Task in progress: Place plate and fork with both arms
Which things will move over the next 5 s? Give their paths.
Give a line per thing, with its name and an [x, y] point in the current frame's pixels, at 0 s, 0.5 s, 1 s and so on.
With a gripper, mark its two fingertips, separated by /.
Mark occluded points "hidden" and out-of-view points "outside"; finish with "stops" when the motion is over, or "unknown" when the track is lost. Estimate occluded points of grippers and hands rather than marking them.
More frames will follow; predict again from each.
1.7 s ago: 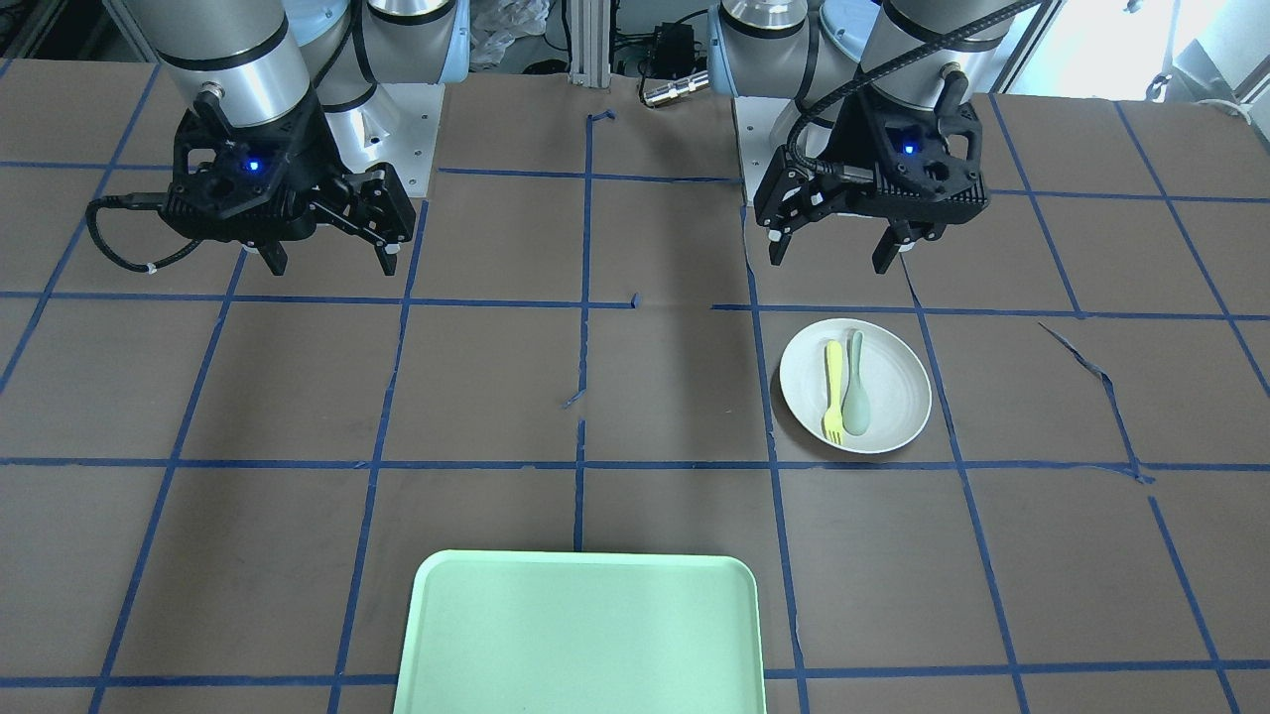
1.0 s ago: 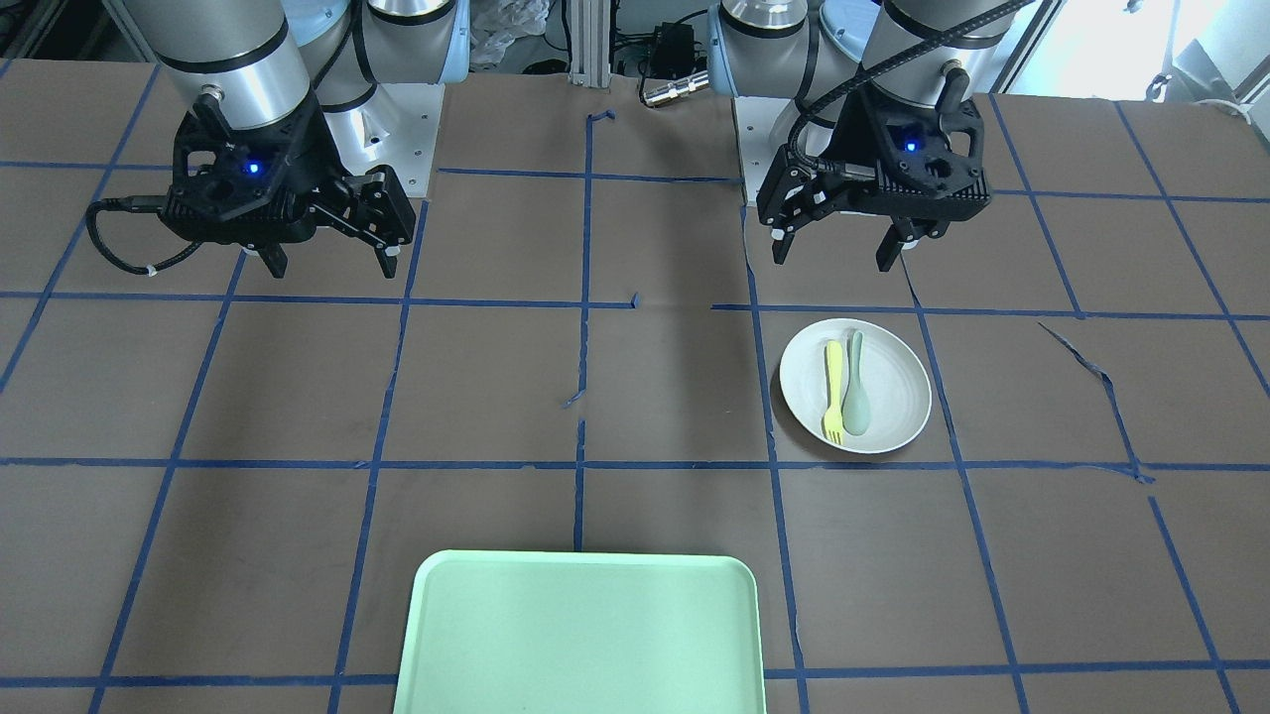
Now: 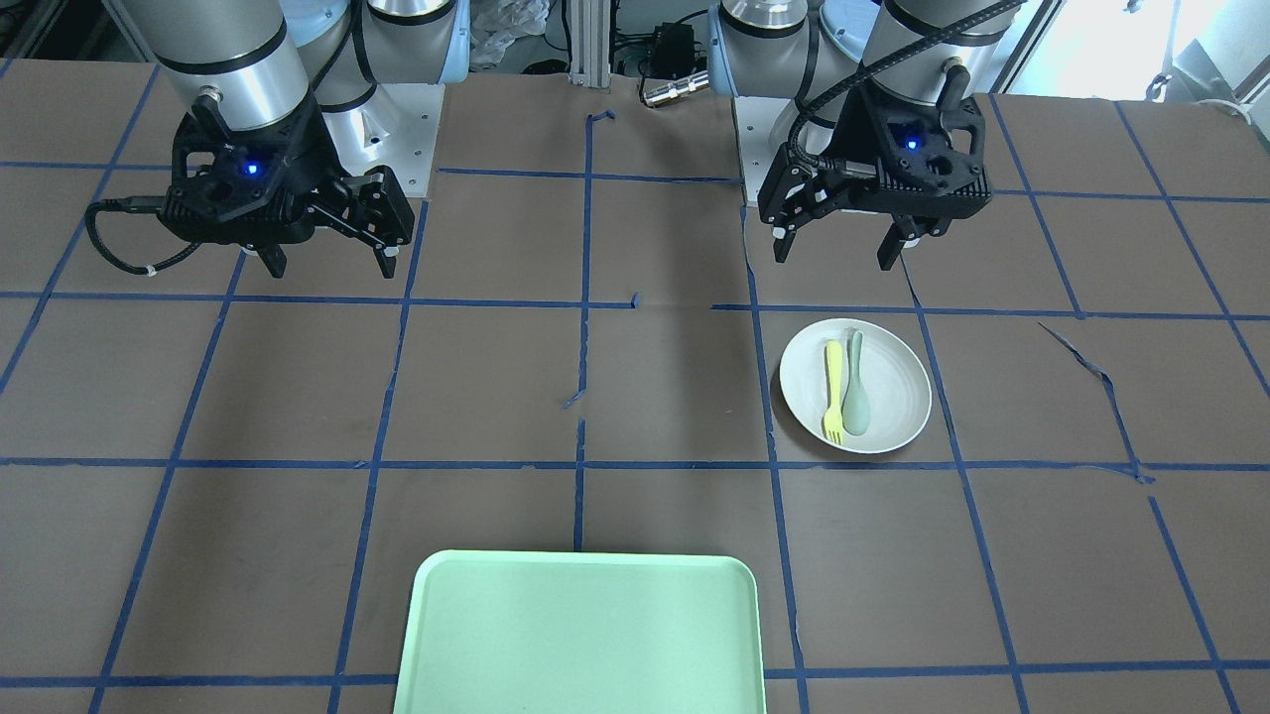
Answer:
robot's right gripper: [389, 272]/[288, 272] [391, 273]/[291, 273] [391, 274]/[291, 273] [392, 275]/[292, 275] [393, 285]/[294, 285] [394, 290]/[294, 289] [395, 290]/[295, 290] [395, 298]/[296, 299] stops

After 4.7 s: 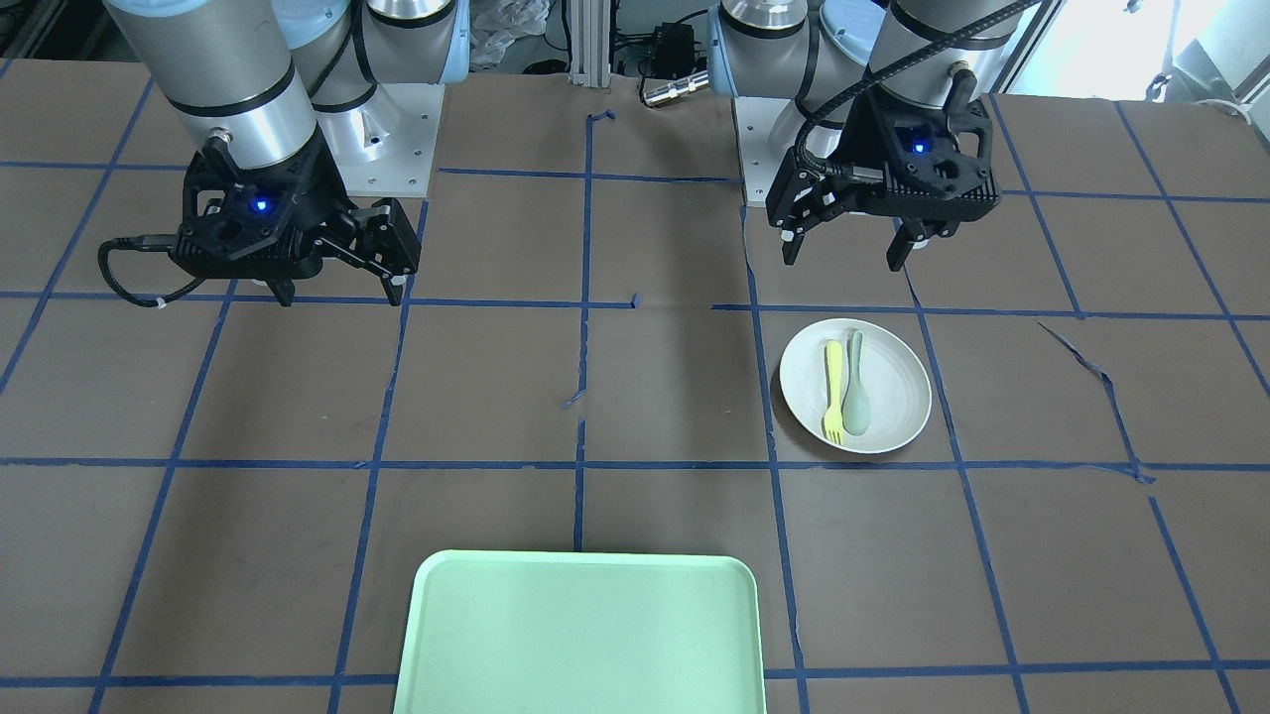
robot's left gripper: [885, 265]/[789, 259] [886, 270]/[791, 265] [963, 330]/[875, 331] [984, 358]/[904, 348] [980, 361]/[903, 350] [967, 374]/[894, 360] [950, 386]/[883, 379] [958, 382]/[897, 383] [959, 382]/[905, 384] [932, 384]/[911, 385] [922, 384]/[916, 385]

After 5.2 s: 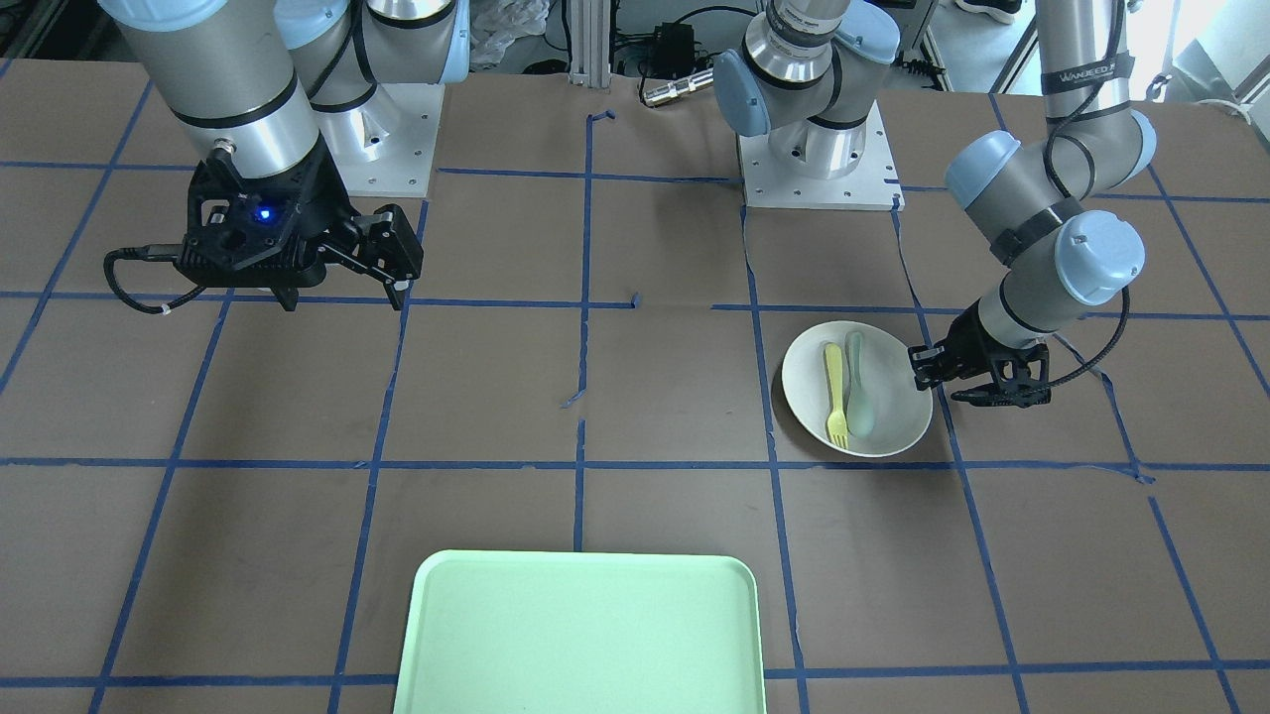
white round plate: [857, 389] [825, 421] [790, 457] [707, 544] [623, 631] [588, 667] stops
yellow plastic fork: [835, 395] [802, 429] [766, 466] [684, 553] [603, 639] [568, 675] stops
pale green spoon: [857, 389] [826, 419] [792, 453] [712, 540] [632, 627] [598, 663] stops
robot's left gripper: [921, 386]/[918, 386] [902, 412]/[900, 412] [844, 462]/[841, 462] [762, 584]/[759, 584] [697, 661]/[694, 661] [675, 672]/[671, 672] [722, 644]/[674, 646] [846, 489]/[765, 495] [879, 322]/[790, 325] [887, 254]/[795, 254] [887, 254]/[796, 254]
robot's right gripper: [398, 304]/[300, 305] [399, 304]/[301, 305] [400, 307]/[302, 308] [400, 308]/[302, 308] [401, 308]/[304, 308] [402, 307]/[304, 308] [402, 307]/[304, 308] [402, 307]/[304, 308] [400, 308]/[302, 308] [395, 327]/[295, 327] [415, 387]/[315, 395]

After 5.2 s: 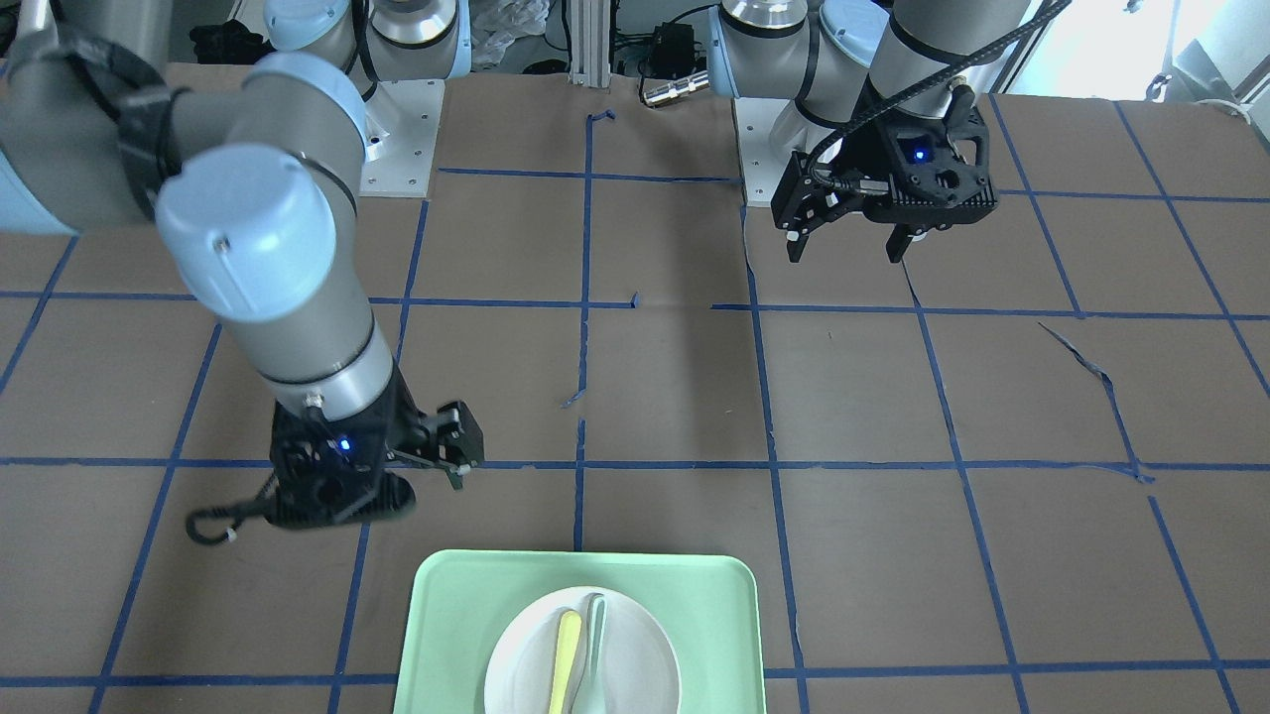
yellow plastic fork: [563, 676] [563, 676] [563, 676] [563, 676] [563, 676] [563, 676] [563, 676] [534, 676] [494, 675] [432, 669] [434, 666]
robot's right gripper: [454, 476]/[354, 488] [538, 631]/[445, 636] [590, 661]/[511, 661] [595, 656]/[531, 657] [592, 650]/[534, 652] [586, 646]/[533, 648] [580, 647]/[538, 648] [562, 648]/[542, 649] [492, 653]/[470, 655] [439, 638]/[419, 641] [463, 636]/[443, 637]

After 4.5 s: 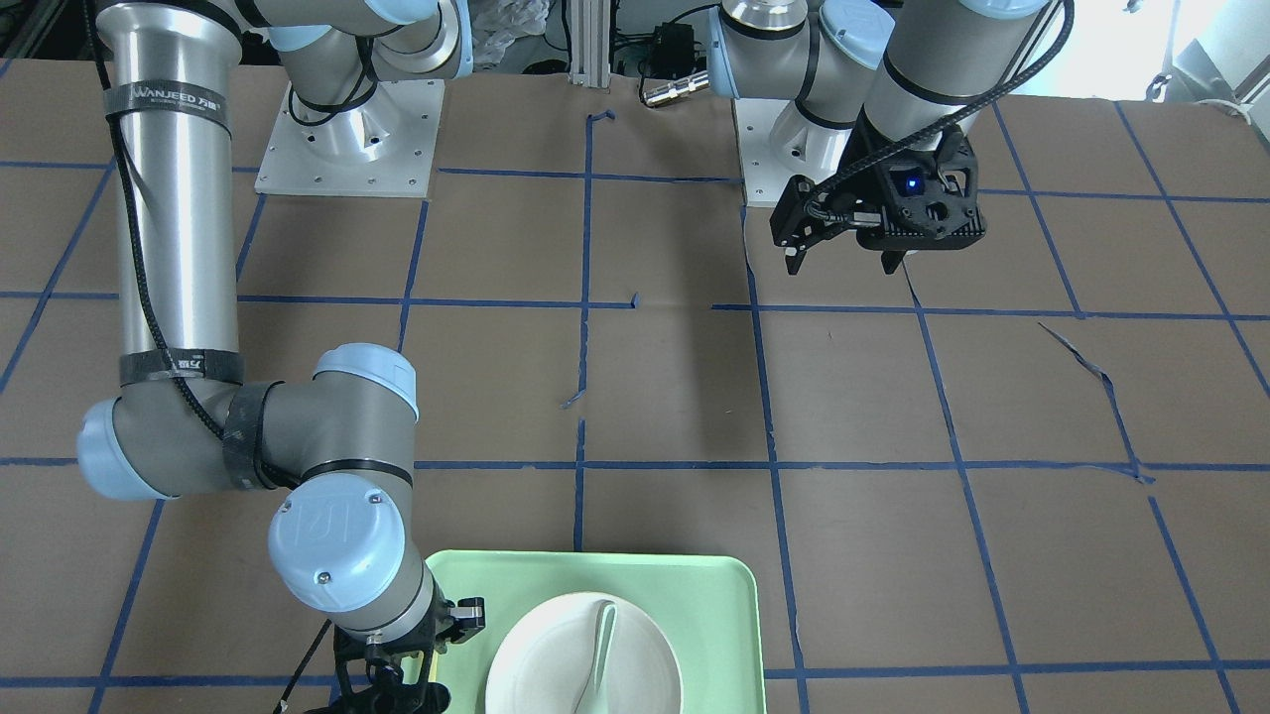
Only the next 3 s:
robot's right gripper: [441, 638]/[420, 641] [465, 635]/[445, 636] [478, 620]/[420, 627] [419, 504]/[323, 510] [364, 302]/[262, 300] [366, 237]/[264, 235] [377, 238]/[276, 239]

